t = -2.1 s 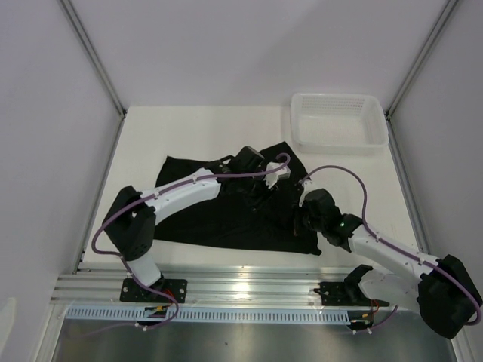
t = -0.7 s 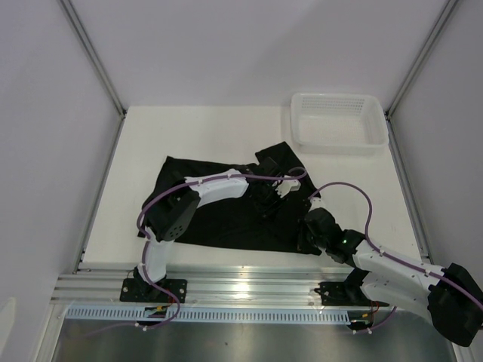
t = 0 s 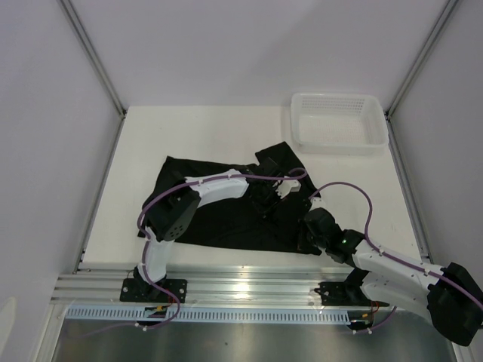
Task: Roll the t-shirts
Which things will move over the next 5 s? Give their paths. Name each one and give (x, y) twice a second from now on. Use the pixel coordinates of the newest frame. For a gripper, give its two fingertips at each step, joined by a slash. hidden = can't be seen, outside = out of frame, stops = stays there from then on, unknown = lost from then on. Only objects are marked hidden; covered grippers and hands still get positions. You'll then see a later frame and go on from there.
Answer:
robot's left gripper: (272, 219)/(272, 219) (270, 211)/(270, 211) (261, 208)/(261, 208) (258, 204)/(258, 204) (256, 204)/(256, 204) (252, 203)/(257, 207) (246, 190)/(255, 199) (180, 205)/(189, 215) (156, 215)/(164, 226) (148, 206)/(157, 215) (150, 201)/(160, 210)
robot's right gripper: (293, 240)/(293, 240) (291, 229)/(291, 229) (292, 207)/(292, 207) (288, 198)/(288, 198) (290, 194)/(290, 194) (286, 195)/(292, 194) (292, 181)/(300, 182) (292, 214)/(297, 214) (297, 228)/(300, 228) (301, 236)/(303, 236) (301, 230)/(307, 232)

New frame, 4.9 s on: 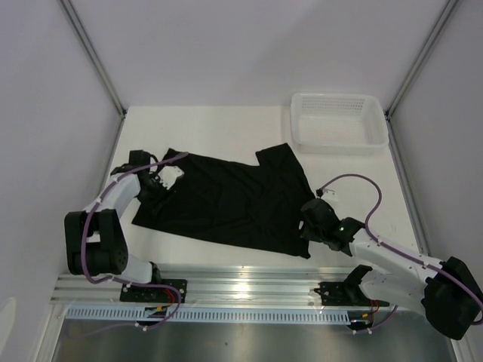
robot's left gripper: (151, 203)/(161, 212) (142, 201)/(152, 209) (144, 197)/(154, 205) (146, 195)/(154, 205) (151, 197)/(158, 208) (158, 203)/(159, 205) (154, 198)/(154, 198) (152, 199)/(157, 204) (144, 195)/(153, 204) (140, 213)/(150, 219) (147, 216)/(147, 216)
robot's right gripper: (302, 230)/(307, 231) (298, 238)/(302, 239) (299, 239)/(299, 239) (308, 235)/(308, 235) (311, 234)/(311, 234) (310, 234)/(310, 234) (312, 235)/(312, 235) (310, 234)/(314, 235) (308, 226)/(319, 229) (308, 242)/(316, 244) (311, 243)/(311, 243)

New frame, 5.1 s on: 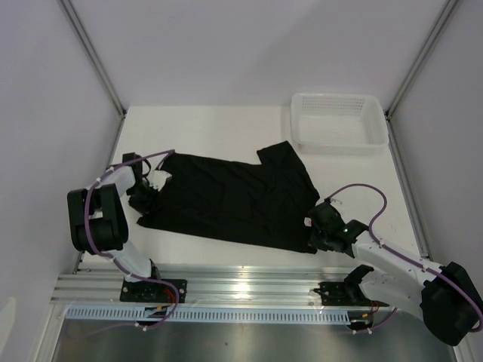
black t-shirt: (237, 199) (236, 204) (235, 210) stops
robot's left gripper: (147, 216)/(147, 216) (145, 228)/(145, 228) (142, 239)/(142, 239) (137, 237)/(145, 242) (123, 200)/(138, 208) (130, 164)/(146, 168) (152, 165)/(163, 166) (157, 169)/(168, 170) (158, 170)/(169, 171) (162, 172)/(166, 172) (156, 171)/(161, 171)
robot's right gripper: (311, 242)/(311, 242) (313, 244)/(313, 244) (314, 252)/(314, 252) (310, 249)/(321, 252) (300, 188)/(314, 190) (259, 129)/(266, 128) (266, 143)/(273, 142) (272, 147)/(281, 145) (272, 153)/(282, 151) (275, 155)/(278, 155) (276, 157)/(277, 157)

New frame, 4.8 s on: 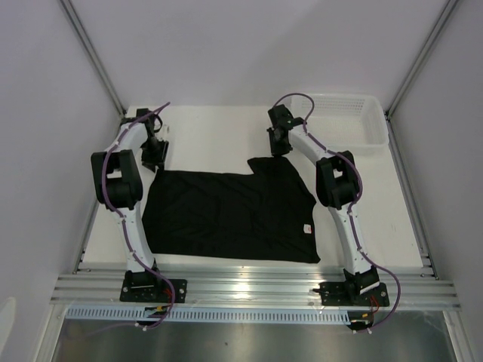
robot's left gripper: (156, 172)/(163, 173) (159, 170)/(164, 170) (162, 175)/(162, 175) (161, 170)/(161, 170) (155, 173)/(158, 173) (156, 173)/(164, 173) (159, 176)/(167, 175) (154, 165)/(160, 165) (147, 181)/(152, 184) (149, 174)/(153, 179) (151, 164)/(156, 171)
robot's right gripper: (275, 156)/(278, 156) (276, 158)/(276, 158) (278, 162)/(278, 162) (278, 162)/(278, 162) (281, 170)/(281, 170) (273, 171)/(273, 171) (276, 172)/(276, 172) (278, 168)/(278, 168) (277, 162)/(277, 162) stops

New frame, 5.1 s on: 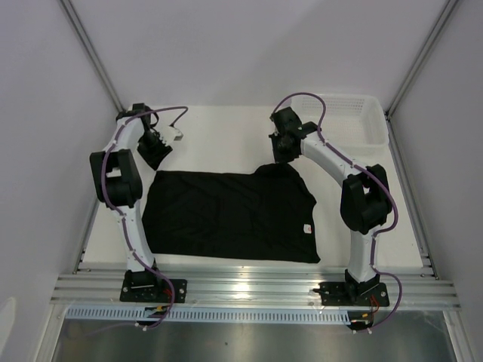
black t-shirt: (233, 214) (233, 214) (233, 214) (233, 214) (232, 216) (230, 224) stops
robot's left gripper: (152, 163)/(157, 170) (155, 169)/(160, 176) (157, 172)/(160, 179) (160, 176)/(160, 176) (158, 180)/(158, 180) (152, 192)/(152, 192) (148, 199)/(148, 199) (148, 207)/(148, 207) (148, 209)/(149, 209) (147, 206)/(149, 212) (138, 207)/(140, 215)
robot's right gripper: (279, 163)/(279, 163) (279, 163)/(279, 163) (280, 163)/(280, 163) (280, 163)/(280, 163) (283, 172)/(283, 172) (297, 193)/(297, 193) (298, 210)/(298, 210) (301, 218)/(301, 218) (298, 226)/(298, 226) (291, 232)/(300, 230) (281, 211)/(284, 210)

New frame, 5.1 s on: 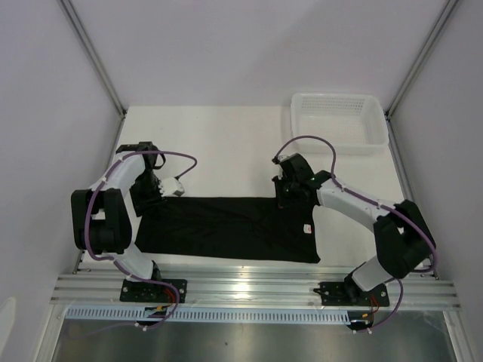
robot's left gripper: (137, 208)/(139, 216) (140, 202)/(143, 209) (140, 201)/(144, 209) (144, 183)/(151, 189) (148, 191)/(156, 195) (147, 194)/(155, 198) (146, 199)/(154, 201) (159, 195)/(164, 197) (160, 209)/(161, 209) (153, 219)/(156, 220) (148, 194)/(158, 199)
robot's right gripper: (276, 205)/(276, 205) (271, 216)/(271, 216) (262, 228)/(262, 228) (262, 225)/(264, 224) (264, 227)/(264, 227) (261, 239)/(261, 239) (259, 239)/(259, 239) (272, 213)/(272, 213) (281, 211)/(281, 211) (286, 212)/(286, 212) (299, 197)/(306, 198)

